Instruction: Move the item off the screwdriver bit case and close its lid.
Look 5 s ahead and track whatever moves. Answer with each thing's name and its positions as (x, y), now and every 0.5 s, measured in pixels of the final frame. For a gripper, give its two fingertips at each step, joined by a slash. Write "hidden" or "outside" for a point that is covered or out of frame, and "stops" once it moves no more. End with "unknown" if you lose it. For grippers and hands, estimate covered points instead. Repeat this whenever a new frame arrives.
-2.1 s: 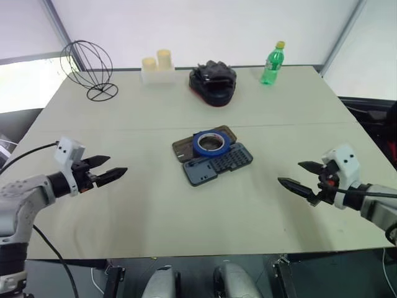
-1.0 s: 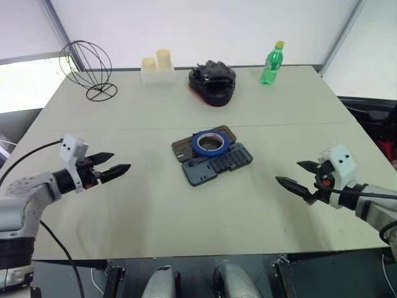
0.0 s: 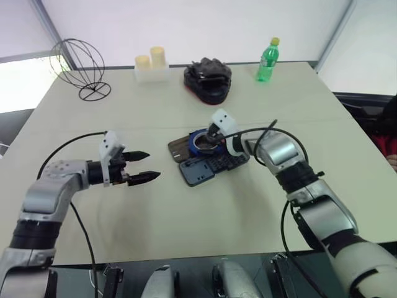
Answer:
blue tape roll: (207, 143) (206, 143) (242, 123) (299, 105) (338, 141) (336, 155) hidden (342, 158) stops
screwdriver bit case with hinged lid: (208, 155) (208, 155) (210, 154) (211, 153) (210, 153) (212, 154) (216, 154) (216, 154) (217, 155) (216, 157) (216, 159)
left gripper: (150, 155)/(161, 173) (148, 157)/(161, 175) (149, 155)/(163, 172) (157, 153)/(169, 171) (170, 148)/(181, 169) (160, 138)/(172, 154) (168, 126)/(180, 144) (182, 133)/(192, 149) (181, 138)/(191, 149) (181, 141)/(188, 148) (182, 143)/(185, 148)
right gripper: (203, 138)/(198, 151) (200, 144)/(193, 156) (233, 129)/(227, 138) (287, 111)/(282, 118) (324, 133)/(319, 142) (307, 125)/(293, 138) (251, 138)/(232, 157) (248, 144)/(226, 160) (257, 146)/(233, 161) (260, 148)/(236, 163) (263, 150)/(239, 165)

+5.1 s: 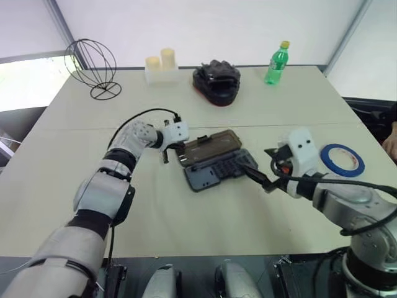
blue tape roll: (342, 160) (342, 160) (340, 159) (341, 160) (340, 158) (336, 156) hidden (341, 160) (338, 160) (339, 161) (342, 161)
screwdriver bit case with hinged lid: (216, 160) (214, 173) (208, 186) (209, 185) (207, 185) (206, 185) (208, 185) stops
left gripper: (182, 143)/(185, 148) (182, 151)/(185, 153) (179, 157)/(182, 160) (184, 136)/(189, 149) (182, 134)/(186, 150) (175, 173)/(176, 180) (179, 198)/(179, 201) (180, 195)/(180, 198) (181, 198)/(181, 201) (184, 200)/(184, 203) (186, 200)/(186, 202)
right gripper: (264, 150)/(239, 165) (264, 162)/(242, 178) (262, 168)/(241, 185) (262, 167)/(241, 183) (261, 156)/(241, 172) (258, 137)/(239, 153) (248, 135)/(234, 154) (231, 148)/(222, 161) (220, 156)/(217, 164) (220, 154)/(221, 159) (224, 151)/(225, 154)

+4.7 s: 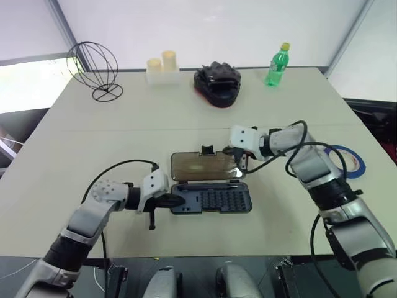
blue tape roll: (344, 161) (341, 160) (342, 160) (342, 159) hidden (344, 161) (342, 159) (343, 159) (341, 160) (336, 160) (331, 161)
screwdriver bit case with hinged lid: (210, 184) (208, 184) (208, 182) (209, 180) (210, 181) (211, 187) (212, 196) (212, 198) (211, 195) (208, 194) (205, 193)
left gripper: (185, 200)/(185, 202) (187, 200)/(187, 202) (196, 156)/(196, 159) (187, 154)/(186, 157) (184, 156)/(183, 159) (185, 157)/(184, 159) (185, 151)/(185, 153) (200, 159)/(200, 162) (204, 173)/(202, 176) (203, 178)/(201, 180) (200, 178)/(198, 181)
right gripper: (223, 150)/(224, 153) (225, 151)/(226, 155) (226, 150)/(227, 152) (226, 148)/(227, 151) (230, 130)/(226, 143) (245, 112)/(234, 133) (240, 168)/(231, 189) (223, 212)/(221, 219) (211, 213)/(211, 216) (204, 207)/(204, 210) (197, 201)/(197, 204)

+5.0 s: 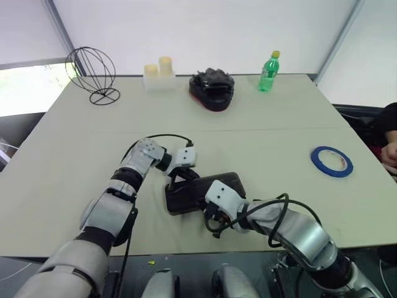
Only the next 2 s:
blue tape roll: (331, 161) (339, 165) (347, 168) (343, 166) (336, 163)
screwdriver bit case with hinged lid: (205, 193) (209, 193) (214, 194) (211, 195) (207, 194)
left gripper: (200, 178)/(198, 181) (206, 176)/(204, 179) (219, 174)/(218, 177) (218, 175)/(216, 178) (214, 175)/(212, 178)
right gripper: (197, 201)/(197, 204) (202, 201)/(202, 204) (220, 214)/(219, 217) (211, 207)/(211, 210) (201, 201)/(201, 204)

